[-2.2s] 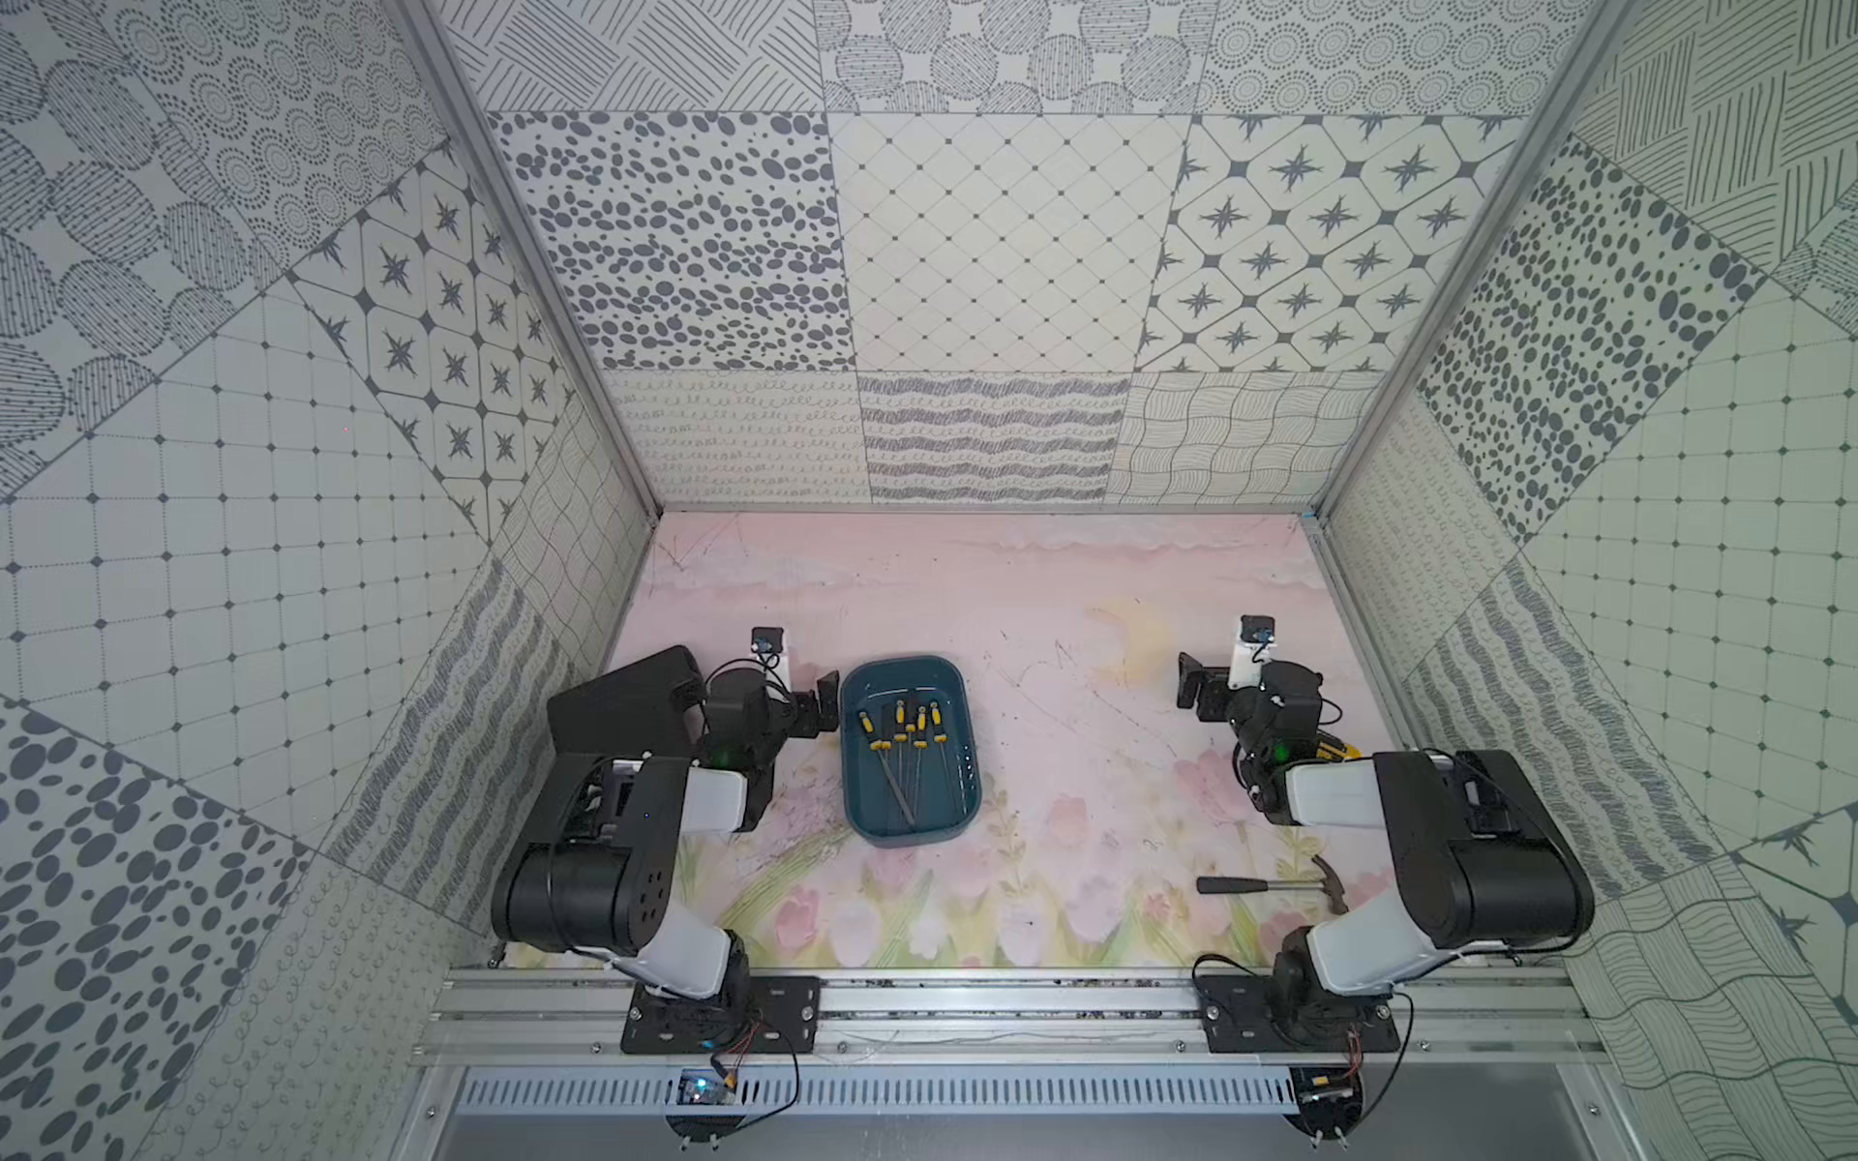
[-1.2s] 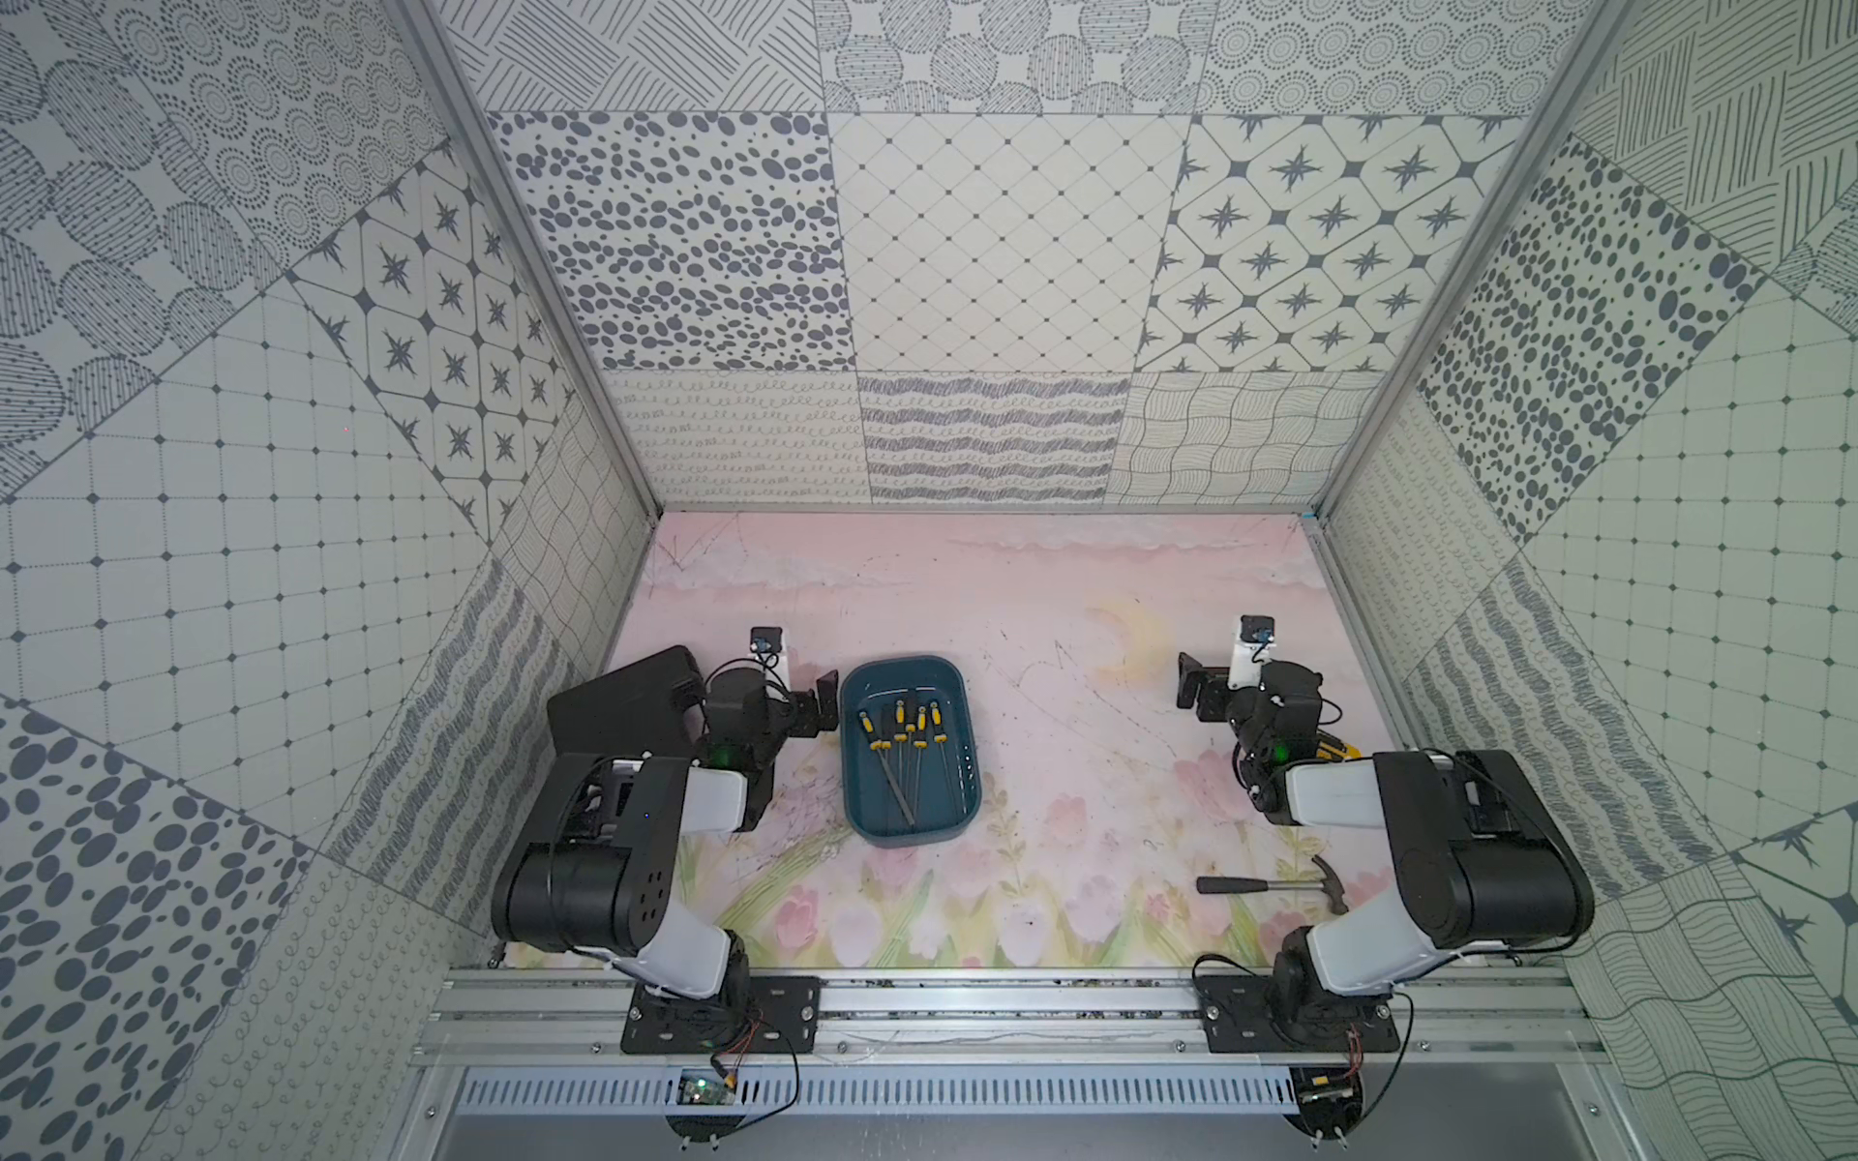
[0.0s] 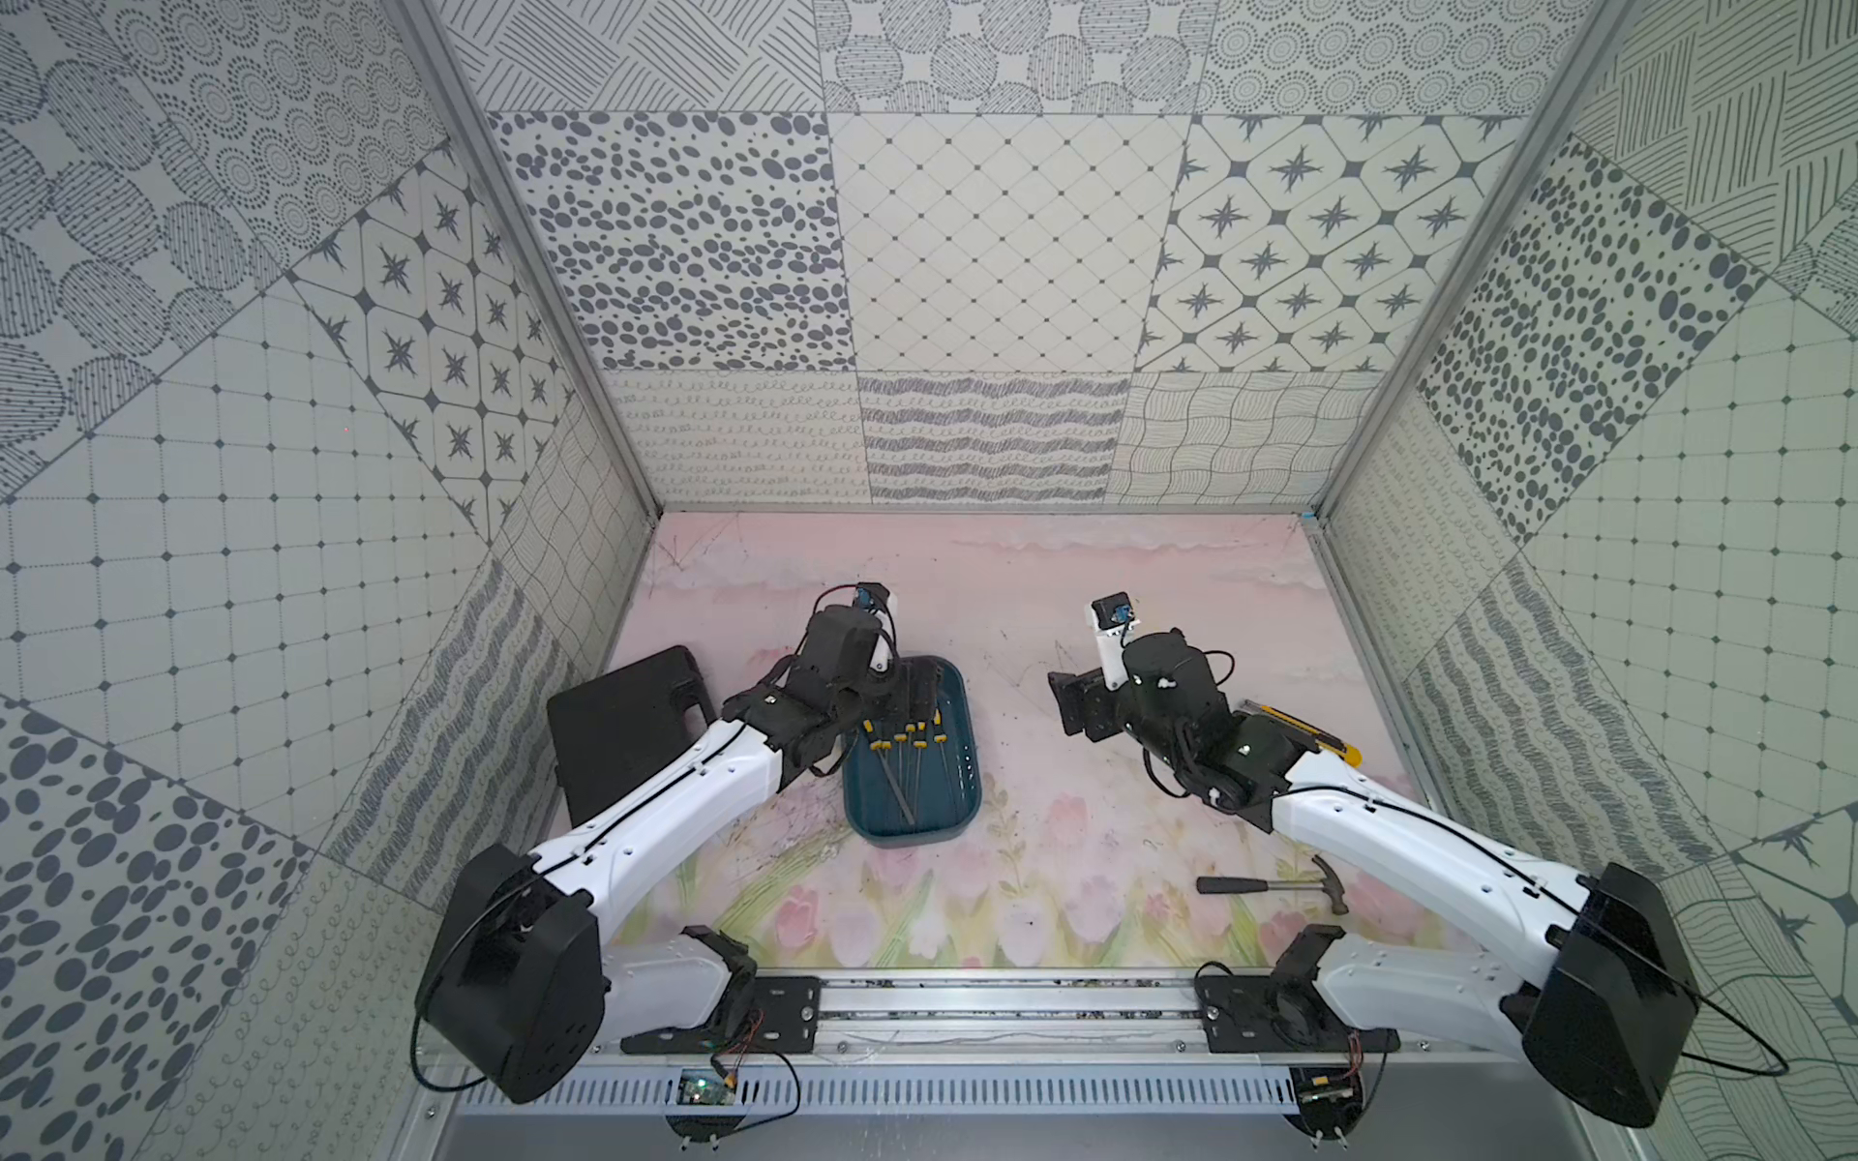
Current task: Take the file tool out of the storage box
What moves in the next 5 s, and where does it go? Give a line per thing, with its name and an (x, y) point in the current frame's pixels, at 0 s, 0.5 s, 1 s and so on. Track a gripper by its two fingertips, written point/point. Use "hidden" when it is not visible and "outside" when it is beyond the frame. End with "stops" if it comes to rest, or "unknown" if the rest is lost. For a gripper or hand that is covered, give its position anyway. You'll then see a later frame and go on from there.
file with black and yellow handle: (938, 758) (938, 758) (938, 758) (938, 758) (938, 758) (940, 756) (953, 752) (966, 752) (973, 752) (975, 752) (1033, 729)
robot's left gripper: (876, 669)/(939, 674) (916, 717)/(940, 716) (935, 721)/(952, 720) (932, 724)/(947, 722) (931, 720)/(946, 718) (935, 714)/(946, 713) (946, 700)/(956, 698) (952, 699)/(961, 694) (953, 699)/(962, 694) (954, 696)/(963, 691) (945, 692)/(979, 673)
robot's right gripper: (1052, 676)/(1115, 654) (1061, 708)/(1122, 691) (1060, 719)/(1123, 702) (1054, 723)/(1119, 706) (1053, 724)/(1118, 707) (1040, 742)/(1095, 724) (1003, 762)/(1025, 756) (984, 774)/(998, 771) (978, 780)/(988, 779) (979, 786)/(983, 785) (994, 777)/(997, 776)

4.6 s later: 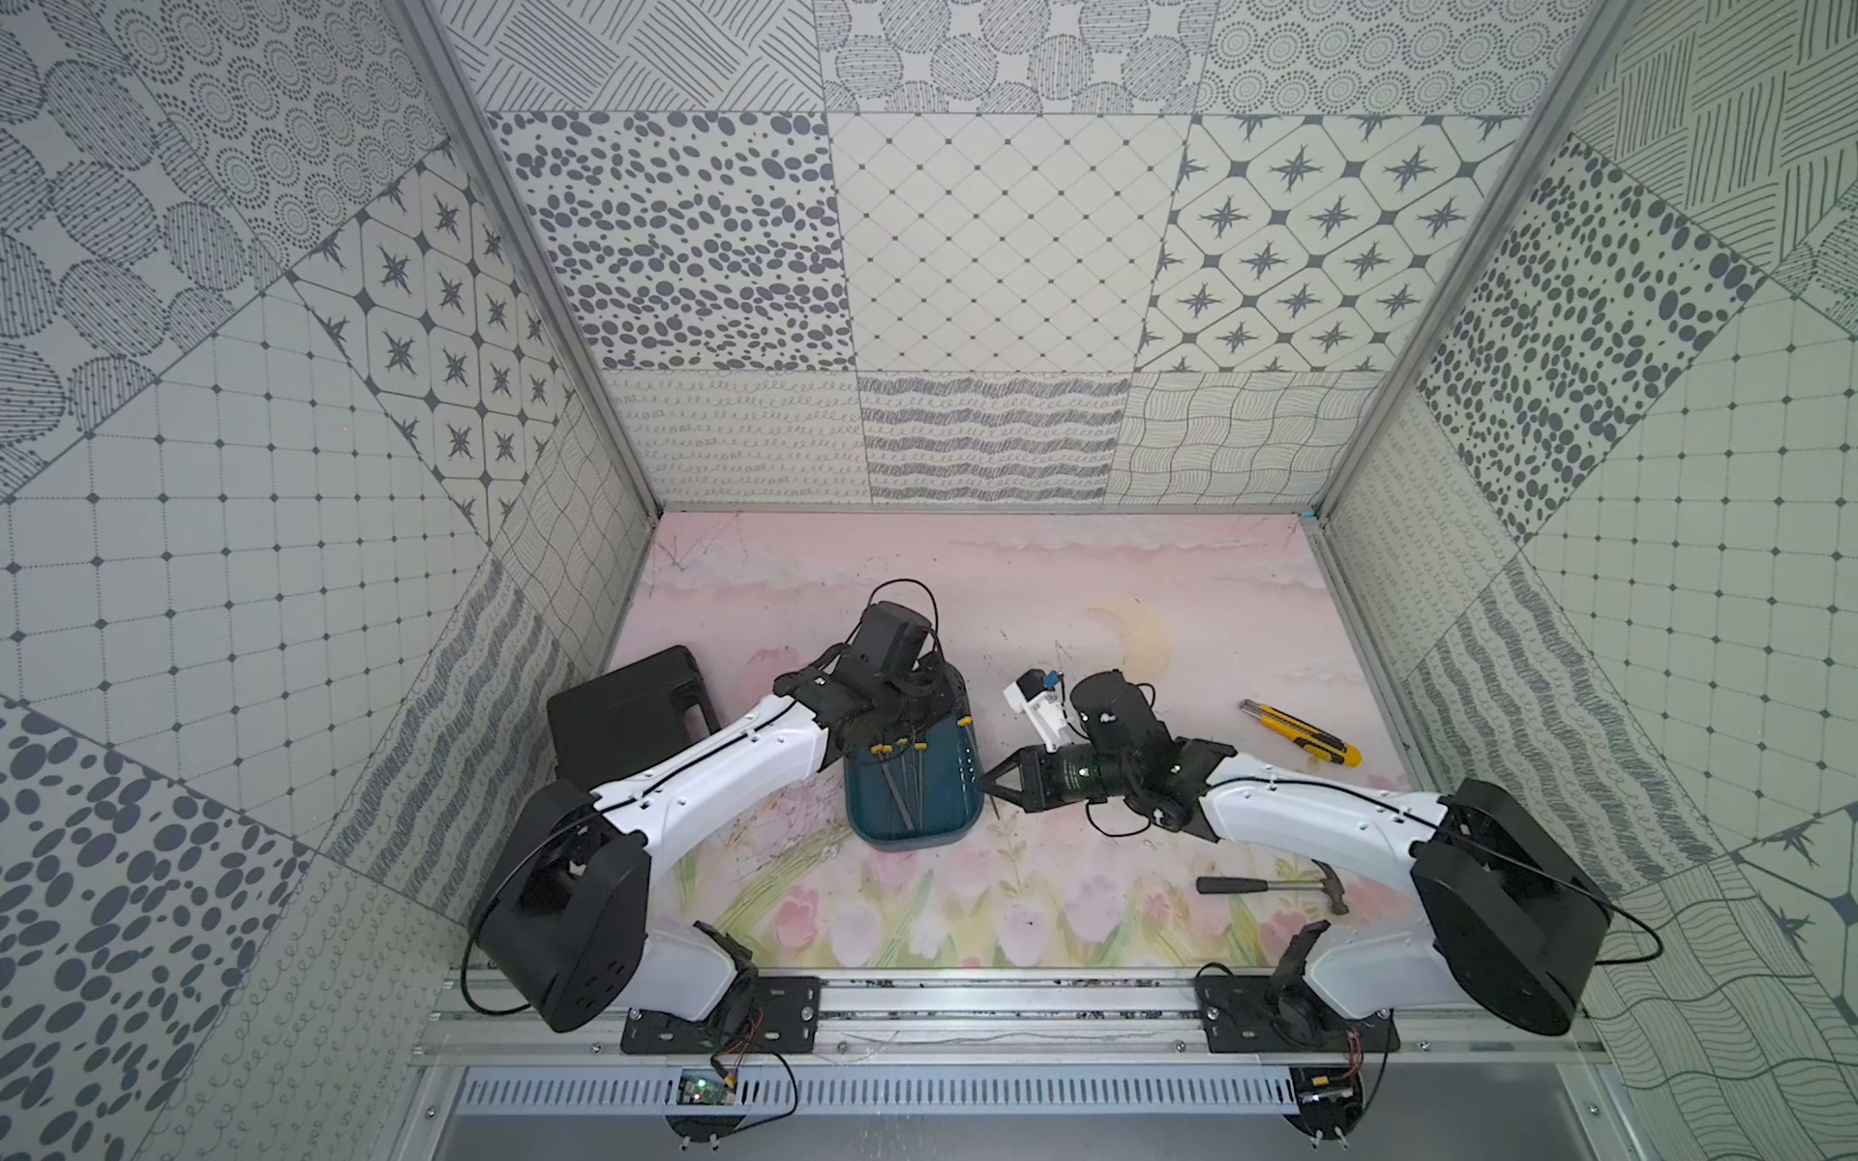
file with black and yellow handle: (975, 752) (1048, 723) (1116, 705) (1126, 717) stops
file with black and yellow handle: (920, 763) (920, 763) (920, 763) (920, 763) (920, 763) (920, 763) (920, 763) (920, 763) (920, 765) (923, 763) (961, 740)
robot's left gripper: (954, 696)/(963, 691) (941, 686)/(987, 661) (924, 675)/(988, 656) (905, 694)/(973, 681) (900, 707)/(967, 696) (912, 715)/(958, 707) (926, 709)/(954, 706) (916, 713)/(943, 711) (911, 719)/(929, 718) (918, 717)/(927, 716) (962, 673)/(970, 670)
robot's right gripper: (980, 786)/(982, 786) (1010, 770)/(1014, 770) (1122, 737)/(1126, 737) (1130, 746)/(1135, 746) (1127, 753)/(1143, 752) (1093, 722)/(1138, 718) (1048, 744)/(1091, 733) (1048, 745)/(1091, 735) (1048, 748)/(1091, 738) (1033, 767)/(1069, 755) (1013, 769)/(1029, 759)

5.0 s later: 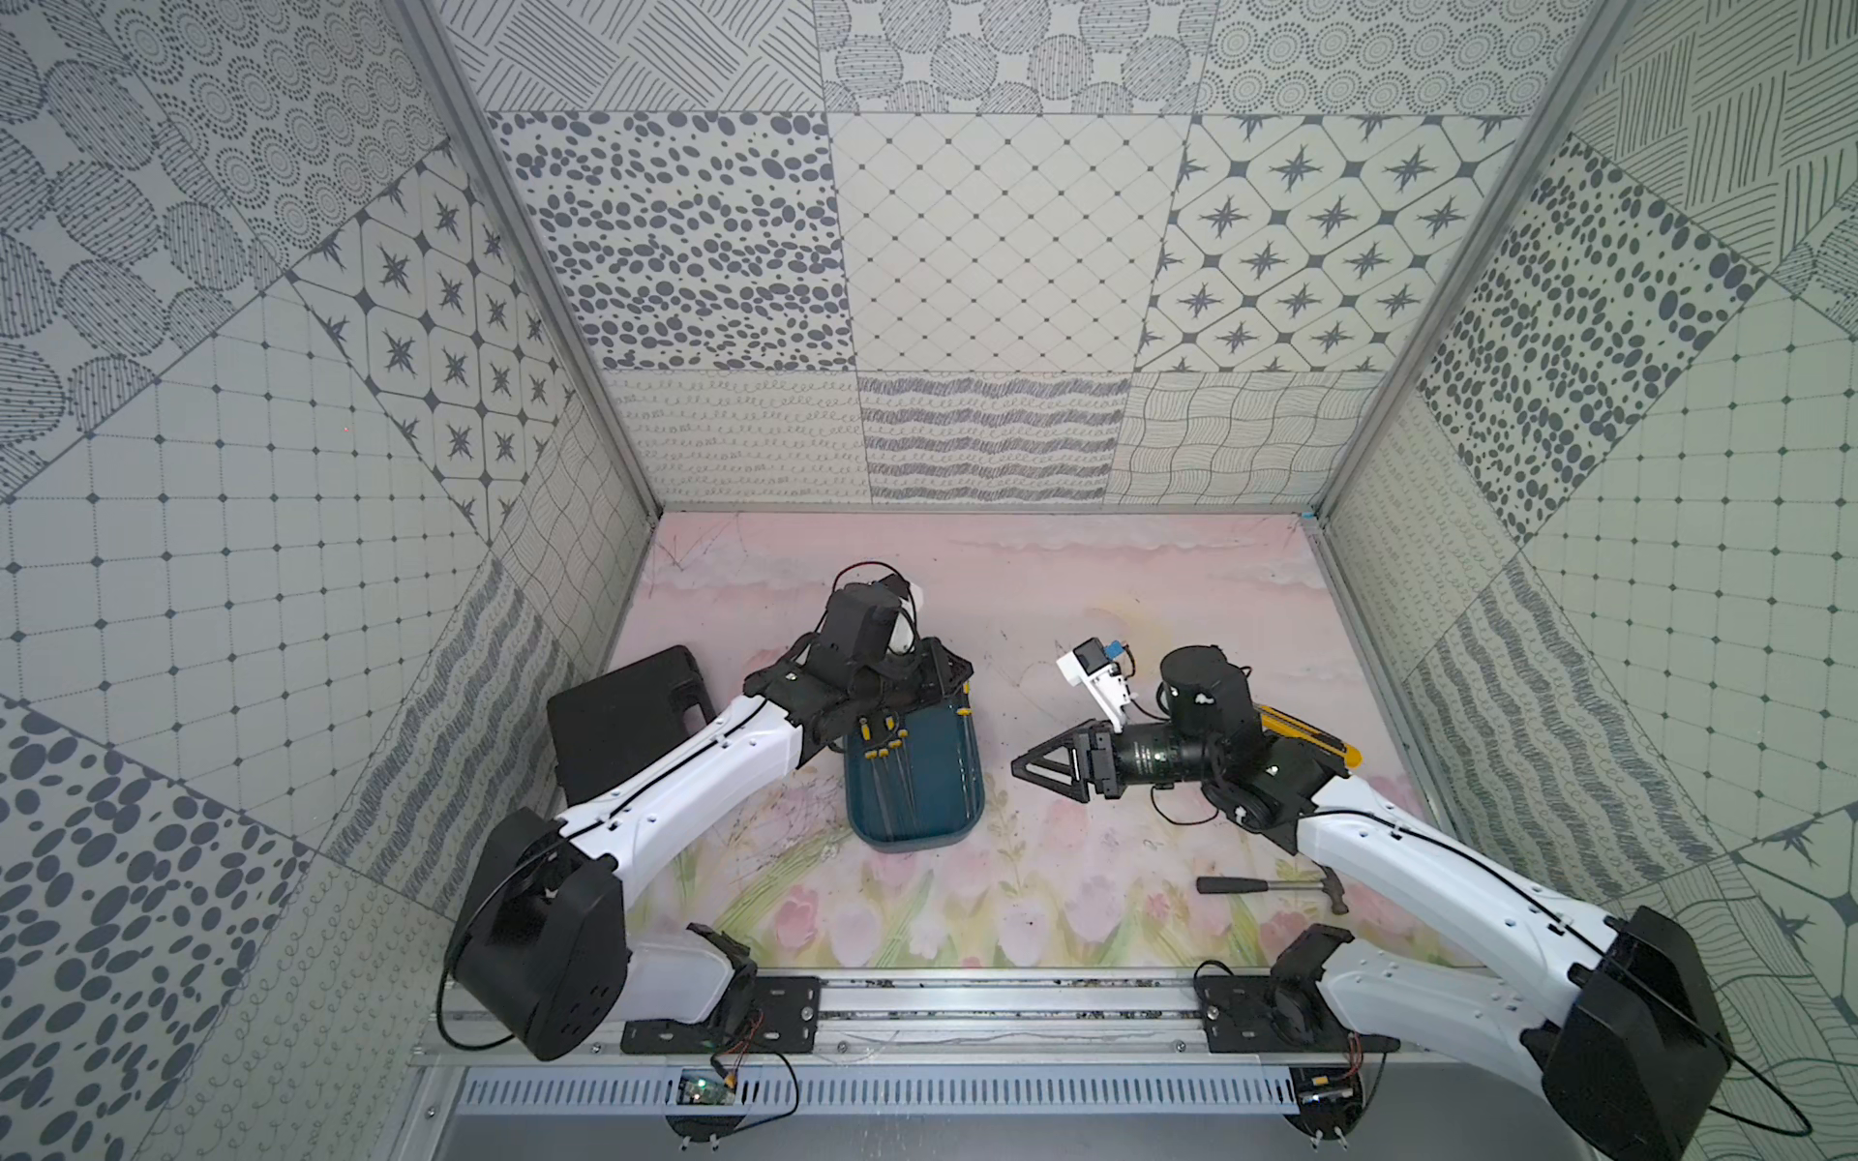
file with black and yellow handle: (961, 740) (995, 726) (1004, 723) (1031, 692) (1082, 700) (1109, 723) stops
robot's left gripper: (962, 673)/(970, 670) (996, 640)/(1001, 637) (1003, 635)/(1007, 632) (990, 622)/(1012, 605) (936, 634)/(992, 614) (903, 711)/(971, 698) (896, 740)/(960, 733) (895, 745)/(949, 740) (907, 727)/(941, 725) (898, 714)/(925, 711) (906, 704)/(915, 703)
robot's right gripper: (1013, 769)/(1029, 759) (1003, 765)/(1008, 758) (1003, 764)/(1003, 763) (1008, 746)/(1009, 745) (1087, 736)/(1091, 736) (1116, 758)/(1120, 758) (1108, 752)/(1111, 751) (1104, 749)/(1115, 748) (1096, 730)/(1121, 728) (1082, 723)/(1123, 720) (1076, 734)/(1117, 729)

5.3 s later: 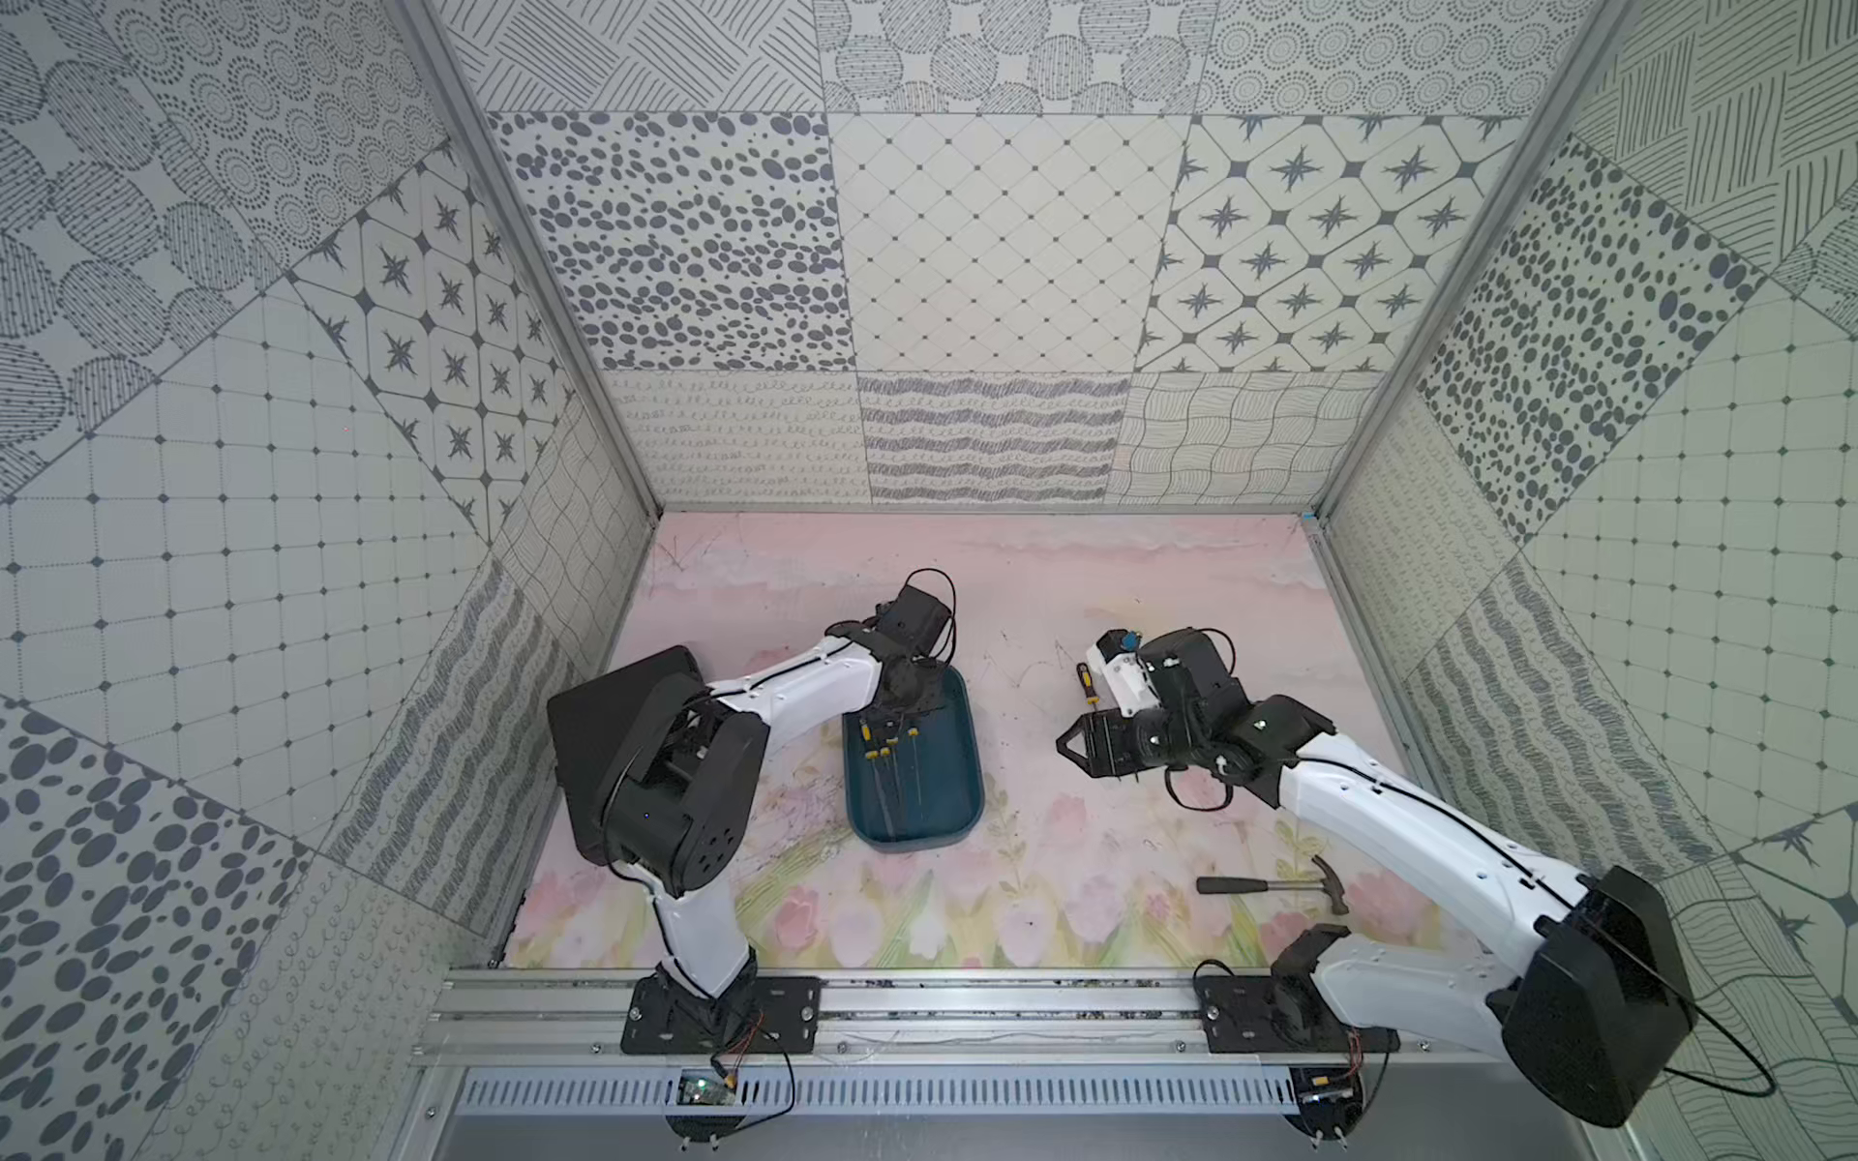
file with black and yellow handle: (915, 752) (955, 734) (980, 721) (983, 710) (977, 704) (975, 702) (975, 702) (981, 697) (1036, 713) (1075, 727) (1080, 729)
robot's left gripper: (908, 703)/(917, 701) (948, 665)/(956, 662) (982, 633)/(987, 631) (979, 624)/(983, 621) (973, 617)/(976, 614) (973, 617)/(976, 614) (973, 619)/(976, 616) (961, 610)/(988, 590) (923, 625)/(976, 604) (894, 702)/(962, 688) (890, 723)/(958, 712)
robot's right gripper: (1058, 745)/(1094, 738) (1000, 750)/(1016, 746) (983, 744)/(987, 741) (985, 744)/(985, 743) (985, 744)/(985, 744) (981, 746)/(980, 746) (971, 747)/(971, 747) (978, 744)/(978, 744) (1043, 740)/(1046, 740) (1079, 755)/(1082, 755) (1079, 754)/(1083, 754)

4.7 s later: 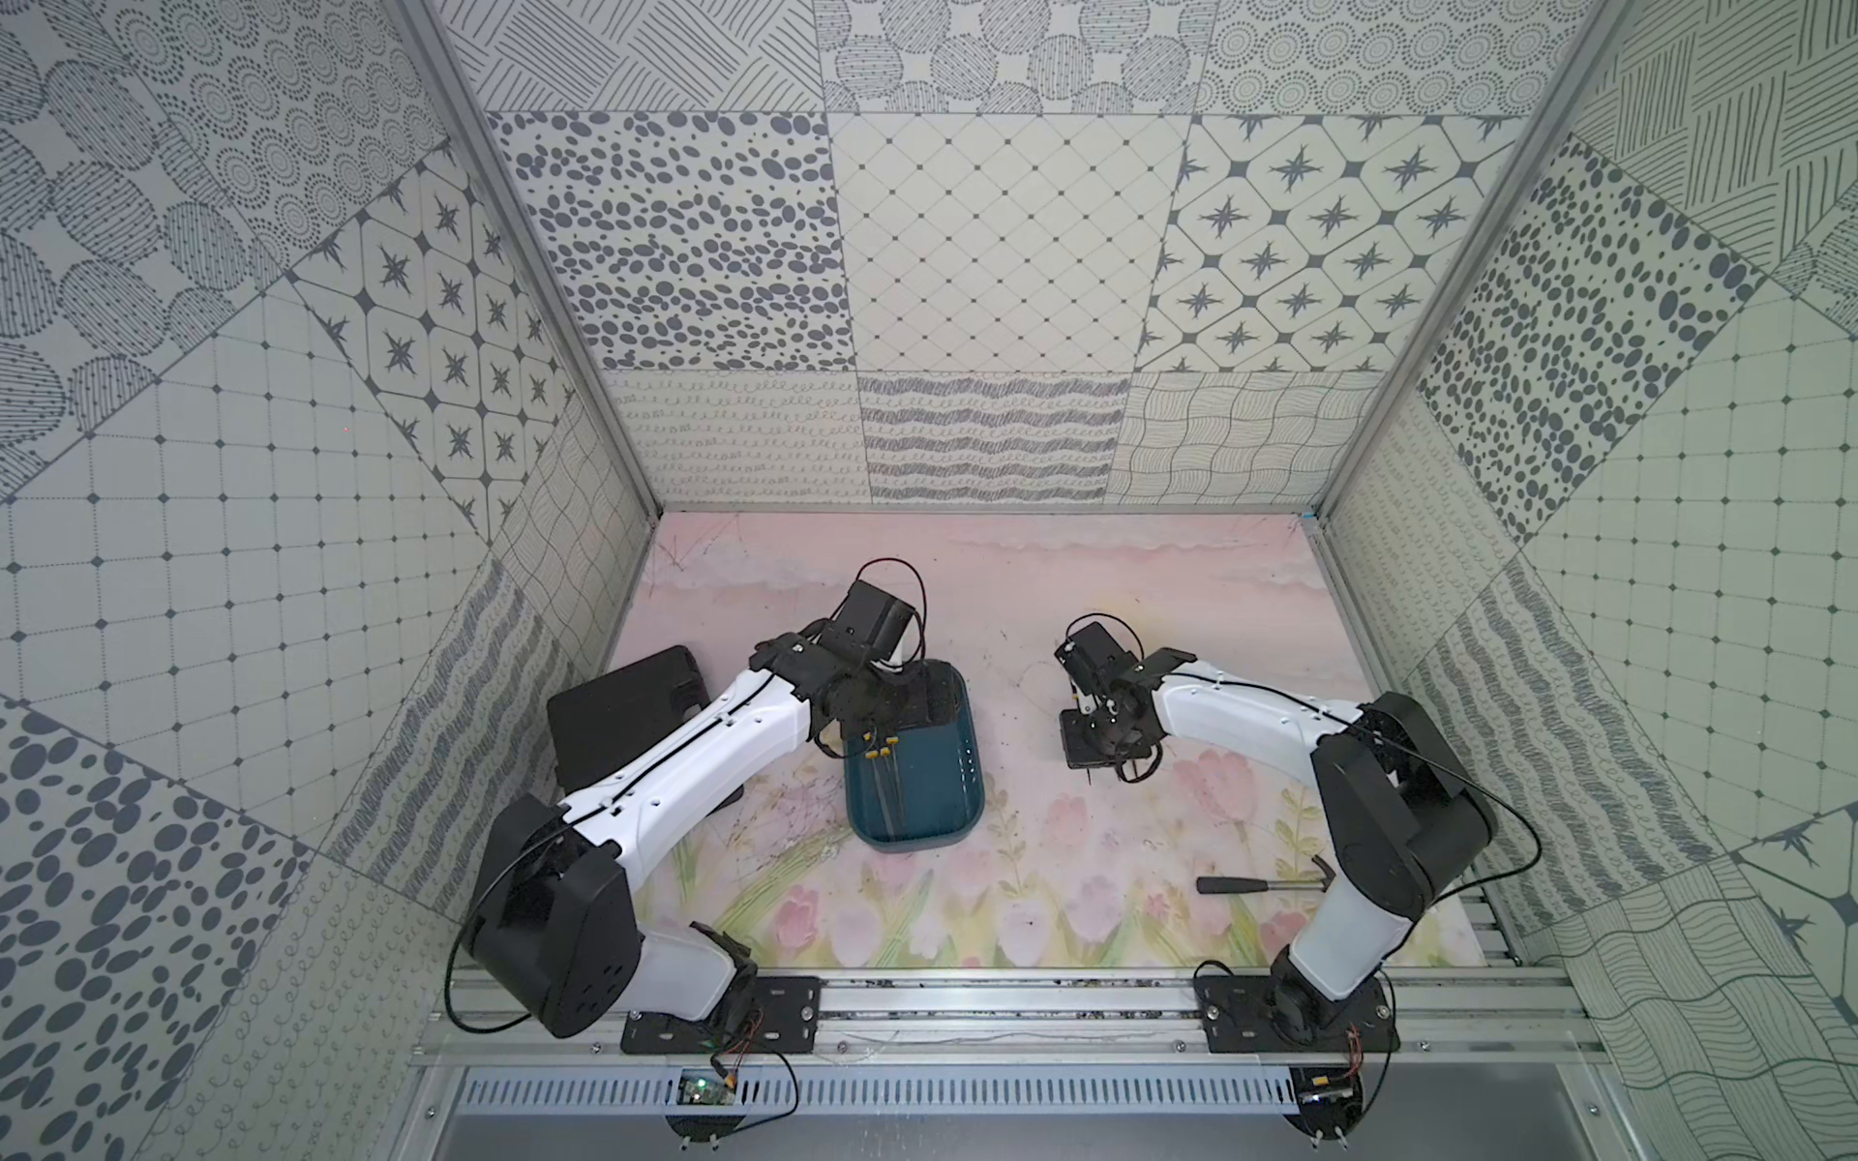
file with black and yellow handle: (891, 766) (891, 766) (891, 766) (891, 766) (891, 766) (891, 766) (903, 765) (931, 753) (949, 743) stops
robot's left gripper: (889, 716)/(957, 704) (890, 727)/(958, 717) (888, 732)/(947, 723) (893, 725)/(937, 720) (891, 715)/(921, 711) (885, 716)/(912, 712) (897, 715)/(907, 714) (918, 698)/(927, 694) (934, 690)/(942, 685) (936, 689)/(944, 684) (933, 674)/(947, 664)
robot's right gripper: (1083, 755)/(1086, 755) (1079, 756)/(1083, 756) (1077, 755)/(1085, 754) (1073, 745)/(1086, 744) (1040, 735)/(1074, 732) (1031, 744)/(1063, 740) (1029, 755)/(1057, 751) (990, 756)/(1009, 754) (954, 776)/(970, 774) (957, 773)/(961, 772) (958, 760)/(961, 760)

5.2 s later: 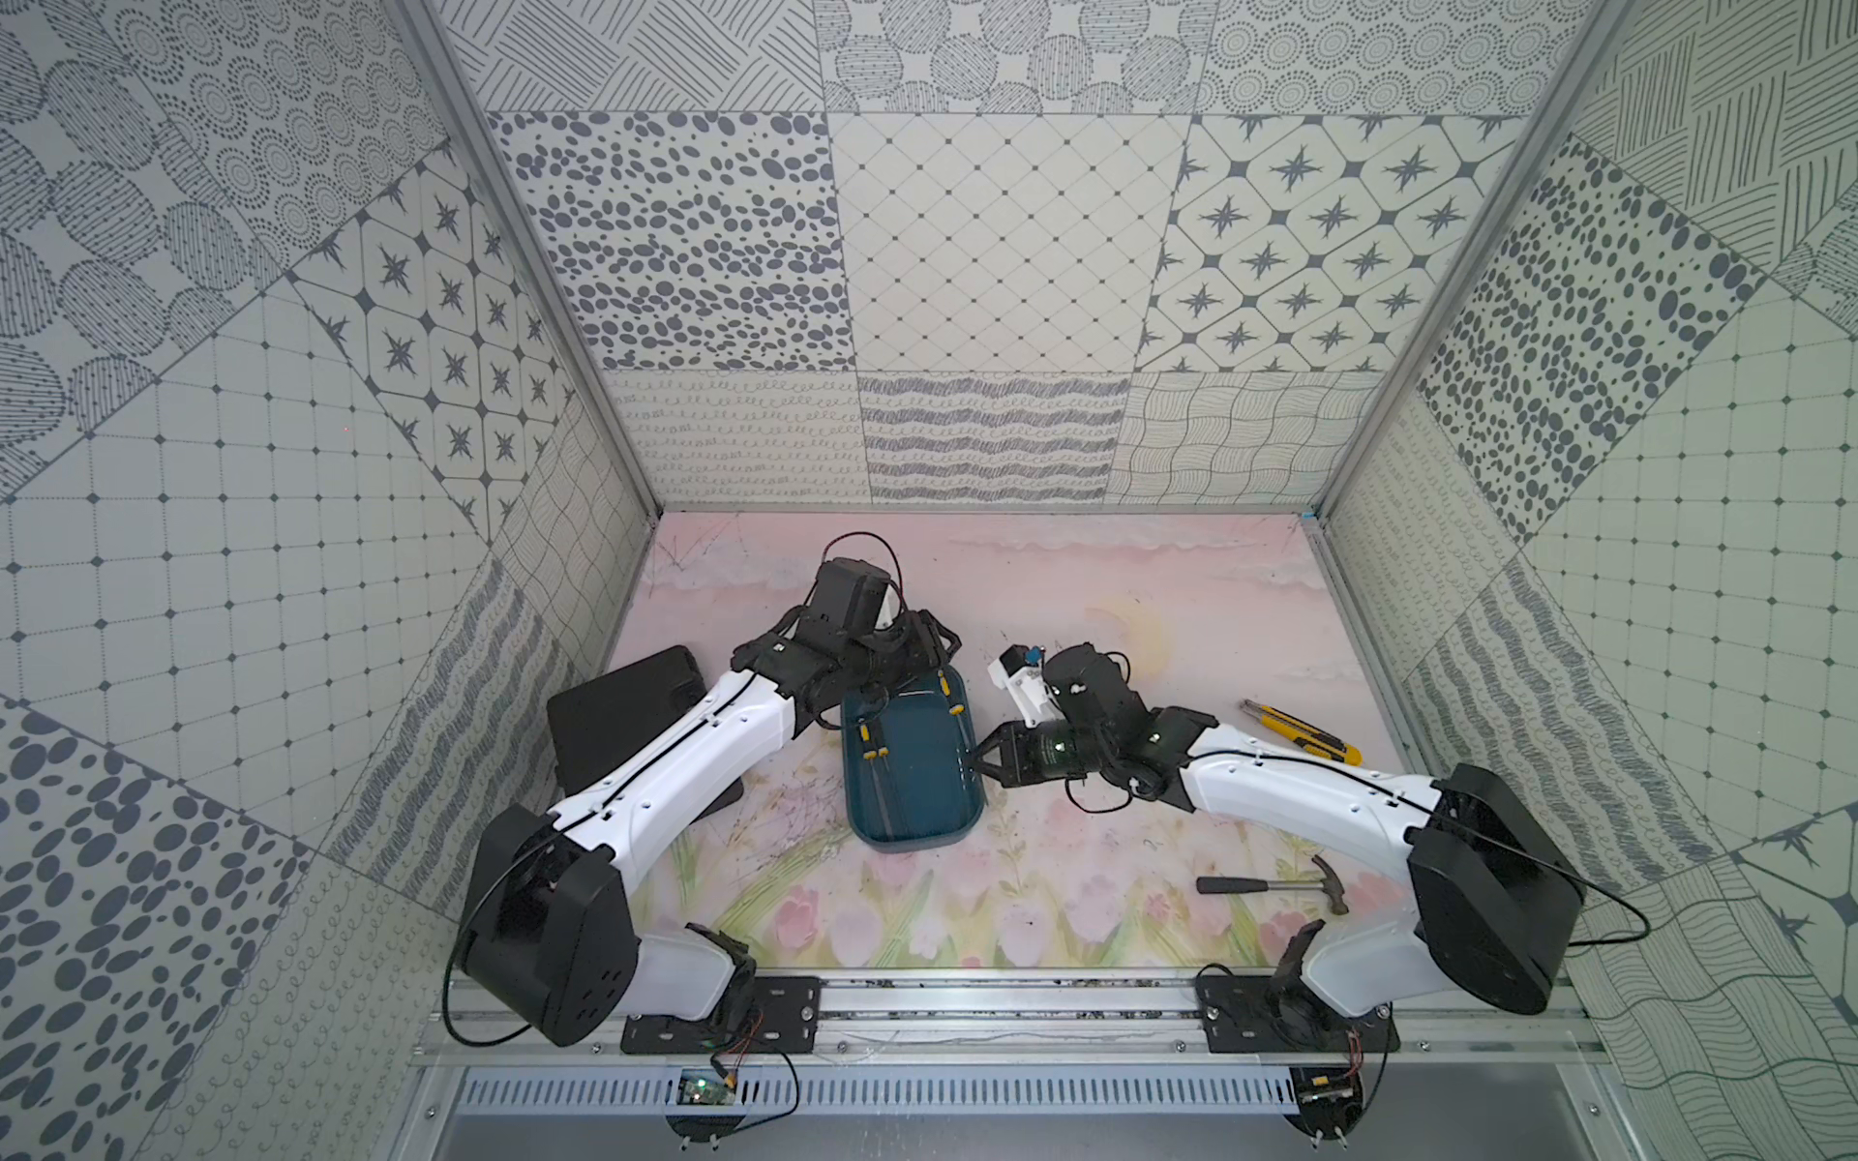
file with black and yellow handle: (958, 729) (1013, 705) (1051, 723) stops
file with black and yellow handle: (883, 769) (883, 769) (883, 769) (883, 769) (883, 769) (883, 769) (883, 769) (883, 769) (883, 769) (899, 763) (927, 752)
robot's left gripper: (926, 664)/(959, 643) (892, 650)/(955, 628) (873, 685)/(939, 667) (867, 690)/(934, 672) (866, 700)/(933, 682) (866, 709)/(932, 693) (880, 714)/(928, 705) (873, 718)/(911, 710) (869, 728)/(898, 722) (883, 728)/(900, 725) (904, 720)/(914, 718)
robot's right gripper: (967, 761)/(970, 761) (1014, 733)/(1018, 733) (1049, 739)/(1054, 739) (1064, 737)/(1069, 737) (1060, 740)/(1064, 740) (1055, 739)/(1065, 739) (1042, 726)/(1061, 724) (1021, 719)/(1050, 716) (1019, 726)/(1048, 721) (1018, 727)/(1047, 723) (1003, 742)/(1029, 737)

